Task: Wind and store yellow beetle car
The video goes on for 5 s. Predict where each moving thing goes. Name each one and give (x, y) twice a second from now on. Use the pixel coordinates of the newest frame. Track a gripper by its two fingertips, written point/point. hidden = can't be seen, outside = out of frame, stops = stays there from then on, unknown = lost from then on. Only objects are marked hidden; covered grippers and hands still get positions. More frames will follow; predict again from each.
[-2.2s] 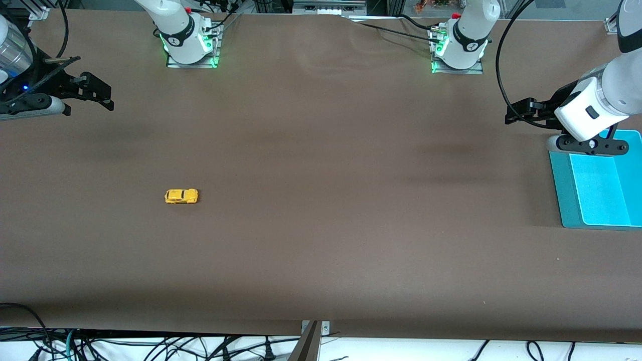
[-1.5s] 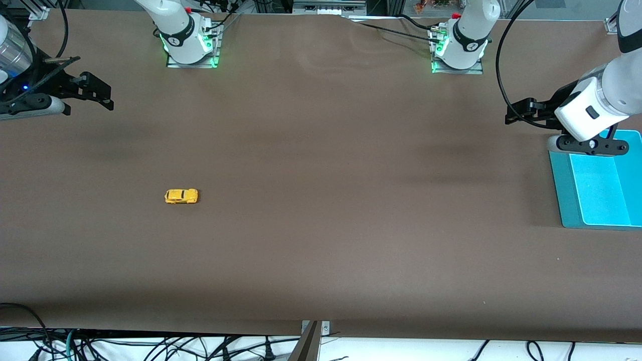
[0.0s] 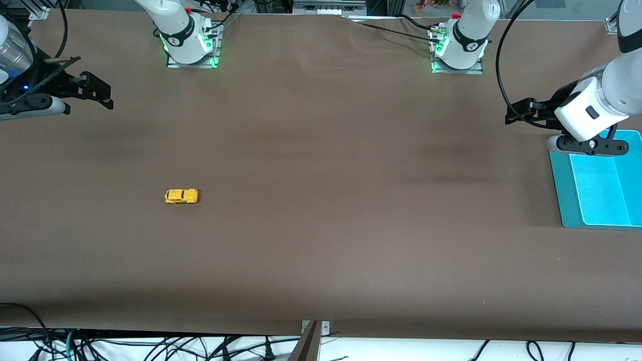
yellow beetle toy car: (182, 197) (182, 197) (182, 197) (182, 197) (182, 197) (183, 196) (185, 194) (188, 193) (194, 190) (203, 186) (187, 187)
robot's left gripper: (509, 119)/(546, 123) (509, 119)/(546, 123) (508, 120)/(545, 124) (507, 120)/(543, 126) (507, 112)/(539, 133) (509, 107)/(533, 137) (507, 113)/(524, 146) (504, 116)/(518, 150) (499, 123)/(513, 157) (497, 132)/(511, 164) (496, 132)/(511, 164)
robot's right gripper: (70, 111)/(110, 106) (72, 111)/(111, 106) (88, 124)/(125, 117) (115, 152)/(143, 132) (150, 180)/(165, 154) (173, 197)/(179, 172) (176, 201)/(181, 177) (178, 199)/(180, 187) (195, 194)/(196, 183) (201, 192)/(201, 181) (194, 193)/(194, 182)

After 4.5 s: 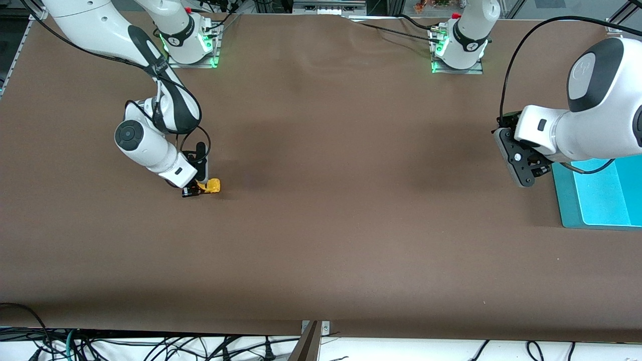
yellow beetle toy car: (204, 186) (185, 187) (159, 190) (141, 190) (146, 190) (194, 190) (302, 191) (418, 192) (532, 192) stops
robot's left gripper: (497, 132)/(511, 164) (496, 132)/(511, 164) (496, 132)/(510, 164) (495, 132)/(509, 164) (495, 132)/(509, 164) (495, 132)/(509, 164) (494, 132)/(508, 164) (489, 136)/(498, 167) (495, 138)/(502, 170) (520, 149)/(524, 179) (537, 157)/(542, 186)
robot's right gripper: (201, 192)/(201, 181) (192, 193)/(192, 182) (152, 196)/(153, 185) (137, 195)/(138, 184) (137, 195)/(138, 183) (131, 203)/(134, 178) (112, 205)/(117, 177) (83, 193)/(98, 163) (67, 174)/(97, 149) (63, 161)/(99, 144) (58, 136)/(97, 129)

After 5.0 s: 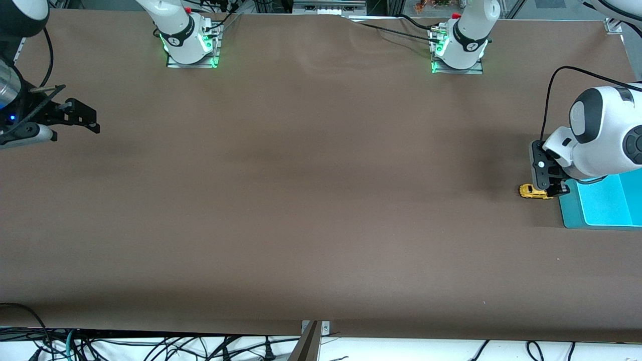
yellow beetle toy car: (537, 192) (537, 192) (537, 192) (537, 192) (537, 192) (534, 192) (535, 190) (567, 182) (607, 176) (609, 182) (596, 191)
robot's left gripper: (537, 157)/(542, 186) (537, 161)/(542, 188) (542, 169)/(546, 195) (544, 174)/(549, 199) (537, 176)/(542, 201) (535, 183)/(538, 197) (526, 186)/(528, 198) (563, 178)/(565, 192) (615, 162)/(616, 176) (610, 177)/(612, 190) (596, 185)/(598, 197)

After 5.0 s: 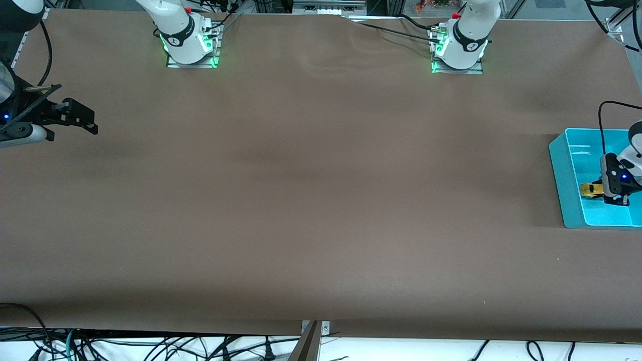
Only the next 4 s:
robot's left gripper: (596, 185)/(598, 197) (591, 186)/(593, 198) (591, 186)/(592, 198) (610, 171)/(613, 197) (612, 160)/(626, 189) (566, 162)/(589, 188) (513, 152)/(545, 171) (495, 127)/(532, 138) (518, 118)/(556, 127)

